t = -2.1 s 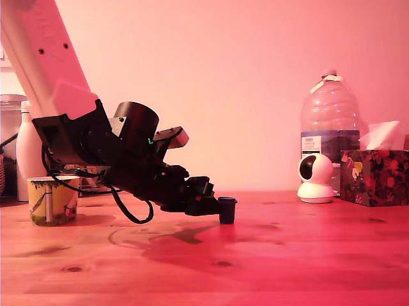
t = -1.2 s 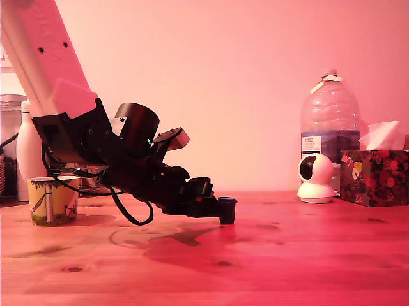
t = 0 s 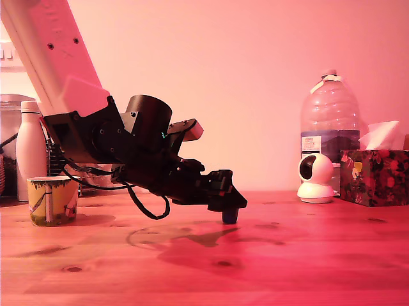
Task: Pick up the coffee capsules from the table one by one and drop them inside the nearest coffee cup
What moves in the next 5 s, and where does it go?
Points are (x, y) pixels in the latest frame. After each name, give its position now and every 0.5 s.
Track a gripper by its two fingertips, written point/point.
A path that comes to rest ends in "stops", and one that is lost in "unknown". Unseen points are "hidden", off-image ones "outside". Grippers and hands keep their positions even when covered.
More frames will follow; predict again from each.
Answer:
gripper: (222, 201)/(246, 203) (223, 199)/(247, 202) (217, 206)/(242, 206) (221, 206)/(248, 204) (218, 213)/(242, 211) (223, 212)/(236, 211) (226, 212)/(239, 212) (226, 220)/(239, 220) (220, 215)/(238, 215) (218, 200)/(251, 197) (216, 204)/(249, 199)

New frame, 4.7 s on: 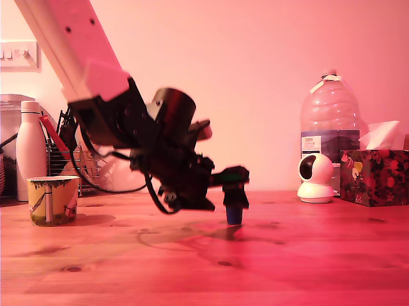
dark blue coffee capsule: (235, 211) (235, 211) (235, 210) (234, 209) (229, 203) (204, 178) (162, 163) (120, 154) (74, 140) (43, 133) (52, 135)
gripper: (217, 210)/(250, 206) (219, 206)/(251, 201) (232, 218)/(245, 216) (232, 219)/(244, 218) (228, 212)/(240, 211) (201, 192)/(213, 191) (156, 173)/(168, 172) (119, 165)/(131, 163) (64, 147)/(77, 145) (35, 143)/(49, 141) (49, 146)/(62, 144)

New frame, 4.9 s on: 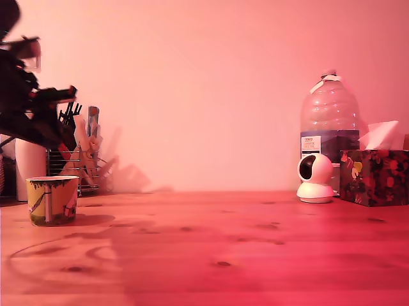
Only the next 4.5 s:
dark blue coffee capsule: (53, 133) (48, 142) (44, 151) (42, 156) (43, 155) hidden hidden hidden hidden hidden
gripper: (46, 142)/(60, 140) (58, 159)/(70, 158) (35, 164)/(48, 164) (35, 165)/(48, 164) (37, 163)/(59, 161) (49, 160)/(71, 156) (71, 99)/(71, 99) (62, 75)/(62, 75) (21, 68)/(21, 68) outside

